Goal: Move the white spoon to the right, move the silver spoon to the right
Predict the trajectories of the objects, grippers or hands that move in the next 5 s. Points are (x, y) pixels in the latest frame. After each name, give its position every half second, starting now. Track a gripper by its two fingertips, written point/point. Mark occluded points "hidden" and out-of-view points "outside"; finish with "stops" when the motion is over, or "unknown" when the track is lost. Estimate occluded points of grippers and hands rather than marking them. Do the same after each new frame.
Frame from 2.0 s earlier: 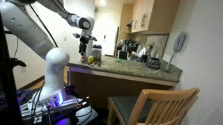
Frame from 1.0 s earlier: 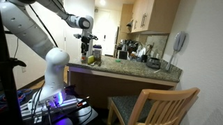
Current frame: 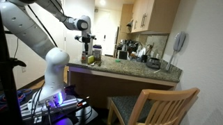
white plastic spoon: (93, 64) (93, 64) (93, 64) (93, 64) (93, 64) (93, 64) (93, 64) (93, 64) (92, 64) (91, 64) (99, 60)
gripper: (87, 54)/(87, 52) (88, 55)/(91, 53) (92, 57)/(96, 54) (89, 58)/(95, 56) (89, 60)/(96, 59) (89, 61)/(96, 61) (89, 63)/(96, 62) (88, 64)/(94, 63) (90, 64)/(92, 63) (91, 64)/(92, 63) (104, 62)/(105, 62)

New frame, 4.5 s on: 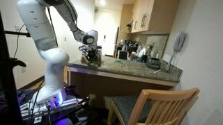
white plastic spoon: (91, 64) (99, 60) (107, 56) (114, 53) (122, 56) (126, 59) (124, 63) (125, 66) stops
gripper: (91, 64)/(92, 64) (105, 61)/(105, 61) (109, 48)/(110, 48) (113, 55)/(114, 54) (125, 57)/(125, 57) (125, 59)/(126, 59) (124, 64)/(125, 64) (125, 66)/(125, 66) (124, 65)/(128, 65) (119, 56)/(126, 56) (102, 50)/(110, 53)

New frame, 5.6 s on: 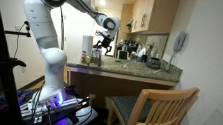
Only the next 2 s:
gripper: (97, 51)/(105, 55) (97, 55)/(104, 57) (96, 53)/(104, 55) (94, 54)/(102, 56) (94, 55)/(103, 56)

